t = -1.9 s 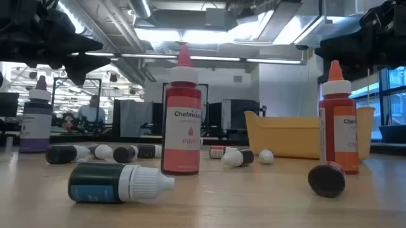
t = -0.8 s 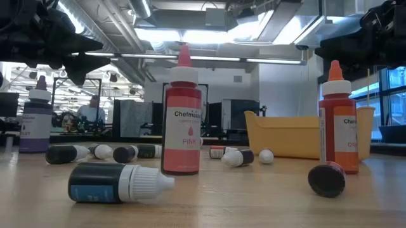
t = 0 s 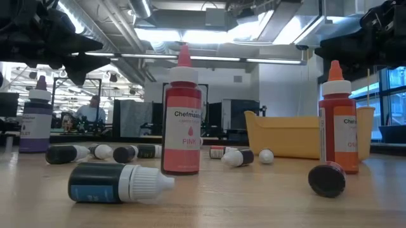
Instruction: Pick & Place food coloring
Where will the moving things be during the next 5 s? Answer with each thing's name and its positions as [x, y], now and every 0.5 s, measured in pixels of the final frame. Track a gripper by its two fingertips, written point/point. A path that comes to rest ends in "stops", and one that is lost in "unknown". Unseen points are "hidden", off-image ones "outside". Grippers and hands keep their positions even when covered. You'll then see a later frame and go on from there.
robot's right gripper: [320, 45]/[315, 51] [320, 45]/[315, 51] [320, 45]/[315, 51] [320, 45]/[315, 51] [320, 44]/[315, 52] [321, 34]/[316, 42] [322, 29]/[316, 40] [331, 13]/[316, 32] outside outside/[285, 1] [345, 49]/[307, 70]

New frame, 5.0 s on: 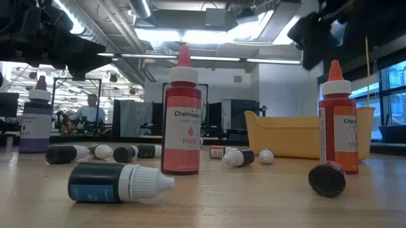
large orange food coloring bottle: [338, 122] [338, 122] [332, 80] [339, 91] [347, 118] [348, 124] stops
small dark dropper bottle with white cap: [266, 156] [266, 156] [266, 156] [266, 156] [266, 156] [266, 156] [266, 156] [266, 156] [266, 156] [266, 156] [265, 123]
robot's right gripper: [345, 49]/[307, 70] [344, 93]/[319, 100] [337, 57]/[323, 64] [343, 69]/[340, 72] [349, 111]/[348, 112] [349, 113]/[345, 113] [314, 68]/[310, 75] [278, 51]/[264, 57] [279, 129]/[260, 126] [279, 166]/[259, 160] [274, 157]/[267, 155]

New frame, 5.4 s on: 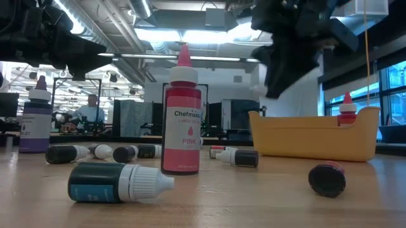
robot's left gripper: [112, 61]/[106, 51] [112, 61]/[106, 51] [112, 61]/[106, 51] [112, 61]/[106, 51] [112, 61]/[106, 51] [120, 55]/[119, 46] [152, 73]/[156, 69] [169, 81]/[174, 78] [170, 90]/[178, 84] [181, 105]/[192, 101] [188, 130]/[202, 131]
robot's right gripper: [271, 97]/[266, 97] [282, 120]/[281, 120] [287, 147]/[286, 145] [289, 148]/[287, 145] [278, 108]/[277, 107] [273, 52]/[272, 54] [263, 46]/[264, 47] [260, 50]/[261, 52] [249, 62]/[250, 65] [243, 57]/[243, 59] [249, 65]/[250, 67]

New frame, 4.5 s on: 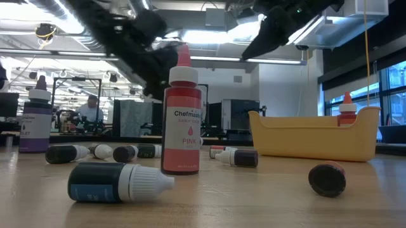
large blue food coloring bottle: [188, 142] [188, 142] [188, 142] [190, 140] [197, 92] [211, 63] [224, 44] [230, 33] [230, 33] [237, 40] [283, 68]
robot's left gripper: [181, 105]/[192, 101] [188, 130]/[202, 131] [180, 141]/[193, 142] [179, 147]/[185, 148] [196, 100]/[201, 99] [203, 71]/[207, 68] [216, 64]/[220, 58] [227, 47]/[232, 37] [227, 48]/[232, 38] [227, 49]/[231, 39] [219, 52]/[225, 37]
robot's right gripper: [243, 57]/[243, 59] [249, 65]/[250, 67] [251, 66]/[251, 69] [252, 66]/[252, 69] [253, 59]/[250, 63] [254, 44]/[248, 50] outside/[236, 15] [252, 5]/[236, 22] [247, 21]/[239, 29] [247, 22]/[240, 29] [265, 40]/[257, 47]

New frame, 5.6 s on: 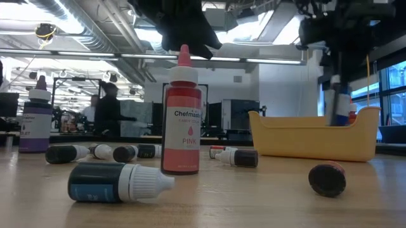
large blue food coloring bottle: [338, 101] [342, 112] [346, 123] stops
robot's left gripper: [212, 56]/[219, 48] [212, 56]/[219, 48] [212, 56]/[219, 48] [208, 61]/[215, 54] [194, 76]/[195, 70] [172, 97]/[171, 93] [154, 145]/[152, 148] [149, 152]/[146, 155] [154, 155]/[145, 159] [154, 155]/[146, 160] [156, 154]/[148, 159]
robot's right gripper: [344, 86]/[340, 90] [355, 105]/[350, 107] [357, 113]/[352, 114] [357, 113]/[352, 115] [359, 113]/[353, 115] [346, 98]/[340, 102] [294, 60]/[290, 69] [267, 35]/[263, 46] [267, 35]/[263, 46] stops

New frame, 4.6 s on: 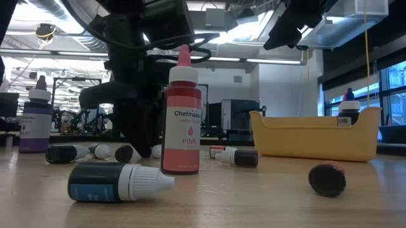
small dark green dropper bottle: [152, 151] [152, 151] [153, 151] [154, 151] [154, 151] [153, 151] [169, 112] [225, 65] [265, 51] [283, 104] [285, 113]
robot's left gripper: [154, 155]/[146, 160] [156, 154]/[148, 159] [157, 153]/[148, 159] [164, 148]/[151, 159] [168, 149]/[148, 160] [159, 156]/[144, 161] [159, 148]/[153, 150] [226, 71]/[226, 71] [264, 58]/[266, 57] [282, 107]/[284, 108] [282, 118]/[284, 119]
robot's right gripper: [270, 38]/[265, 48] [270, 38]/[265, 48] [270, 38]/[265, 48] [271, 39]/[266, 49] [271, 39]/[266, 49] [271, 39]/[266, 49] [271, 40]/[267, 50] [287, 27]/[281, 37] [299, 21]/[295, 32] [299, 24]/[296, 34] [300, 24]/[296, 35]

